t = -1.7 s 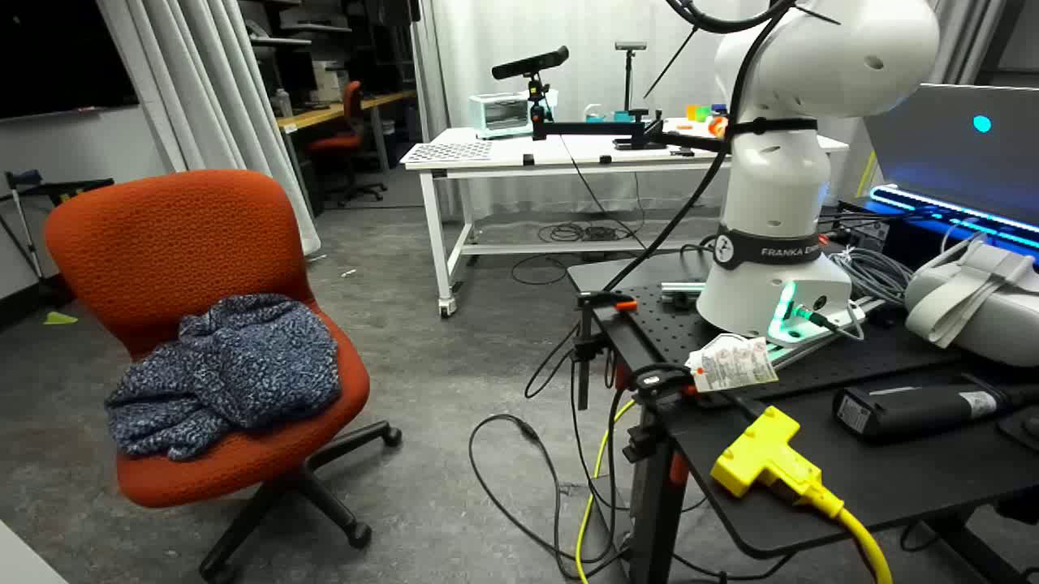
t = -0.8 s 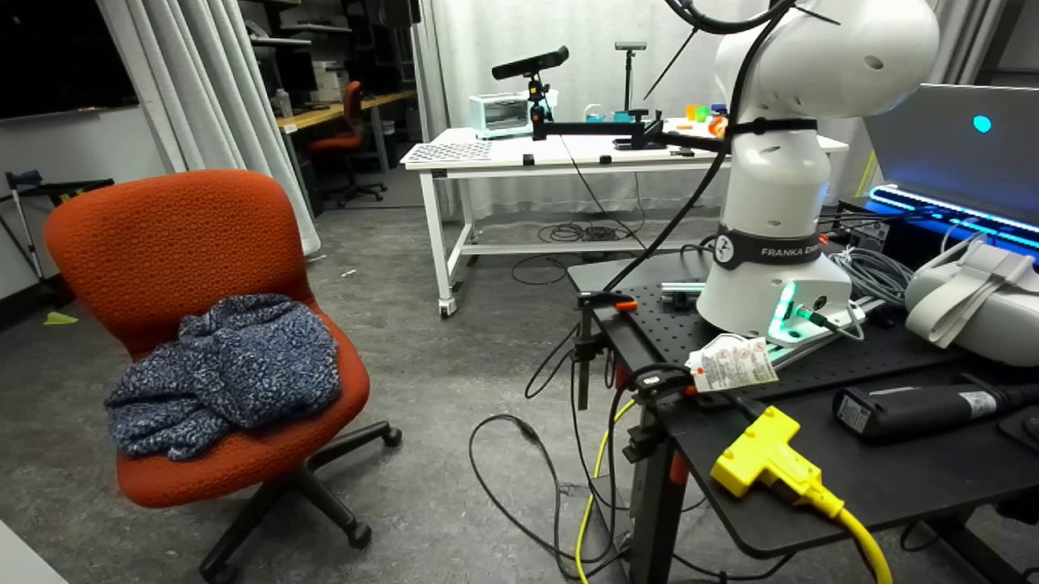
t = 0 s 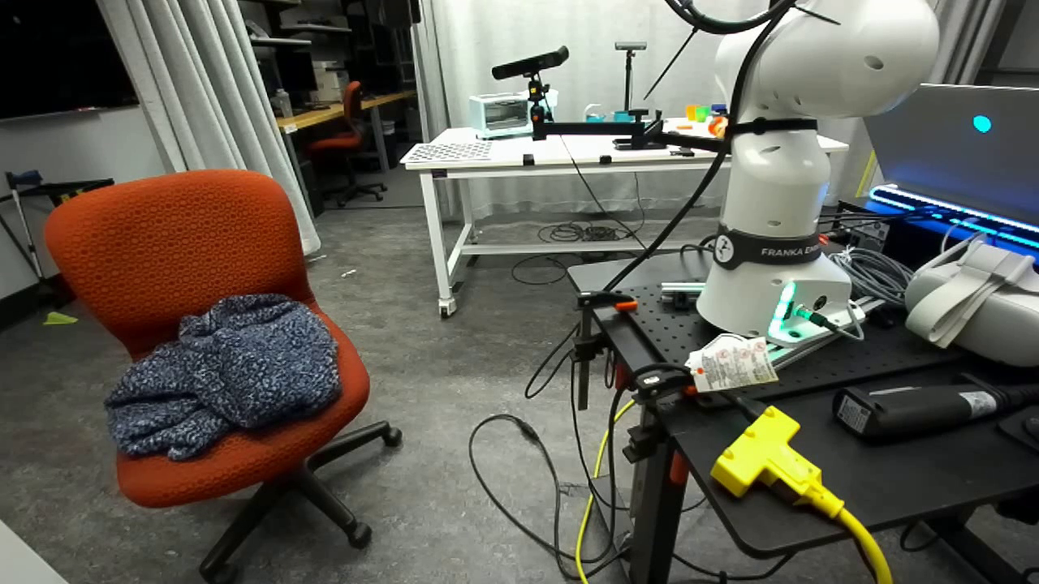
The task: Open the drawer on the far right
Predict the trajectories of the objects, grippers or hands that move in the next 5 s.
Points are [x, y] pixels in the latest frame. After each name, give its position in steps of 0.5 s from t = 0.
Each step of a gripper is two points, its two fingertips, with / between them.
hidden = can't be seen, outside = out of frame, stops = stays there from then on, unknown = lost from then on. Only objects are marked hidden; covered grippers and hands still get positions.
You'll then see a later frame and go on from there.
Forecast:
gripper: [409, 20]/[398, 26] [409, 20]/[398, 26] [409, 20]/[398, 26] [409, 20]/[398, 26] [330, 72]/[308, 86] [275, 145]/[246, 170] [290, 171]/[262, 198] [320, 268]/[292, 304] [321, 271]/[293, 307] [347, 343]/[323, 384] [337, 393]/[312, 436]

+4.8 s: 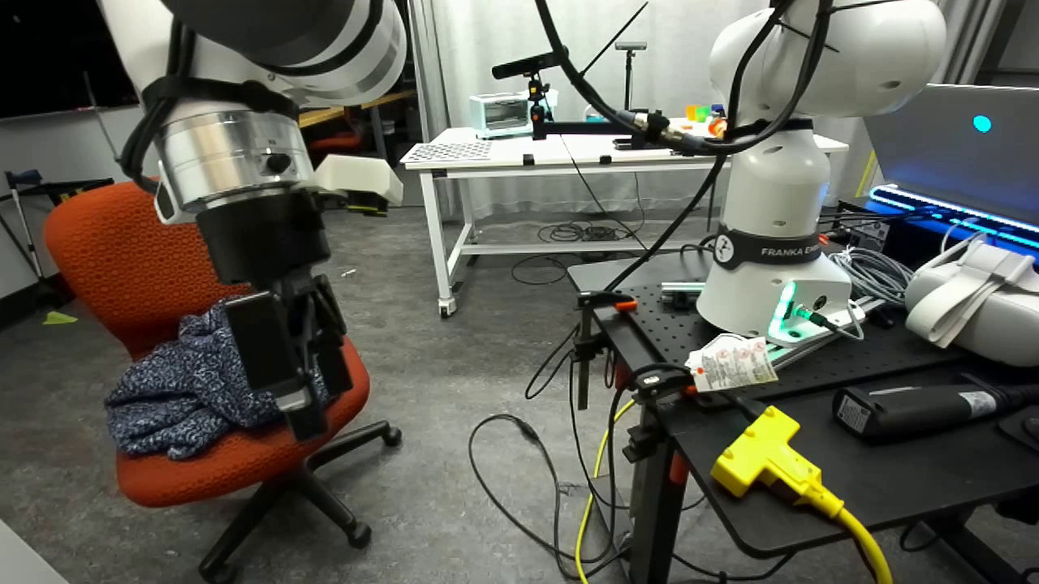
gripper: [342, 391]/[319, 434] [336, 395]/[311, 437] [309, 453]/[278, 506] [228, 534]/outside [201, 579]/outside outside [212, 581]/outside [271, 482]/[250, 548] [271, 409]/[259, 463] [213, 395]/[189, 450] [216, 503]/[203, 531]

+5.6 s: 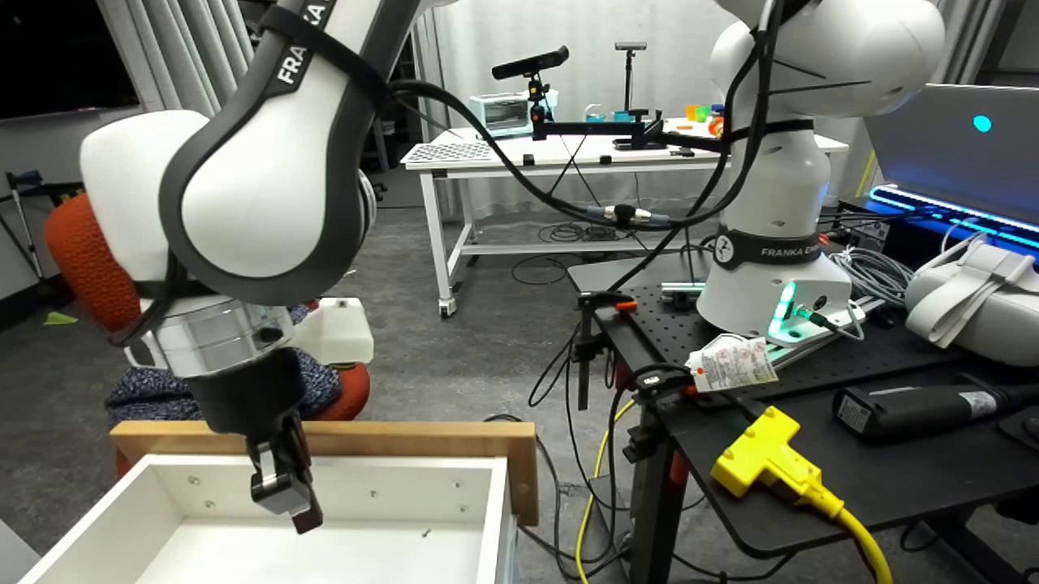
white drawer with wooden front: [305, 513] [307, 505] [315, 490] [319, 479] stops
gripper: [311, 524]/[311, 524] [319, 489]/[319, 489] [345, 439]/[346, 439] [374, 391]/[374, 391] [384, 373]/[384, 373] [387, 353]/[387, 353] [356, 370]/[356, 371] [316, 385]/[316, 386] [303, 412]/[303, 420] [309, 420]/[312, 459] [304, 408]/[307, 460]

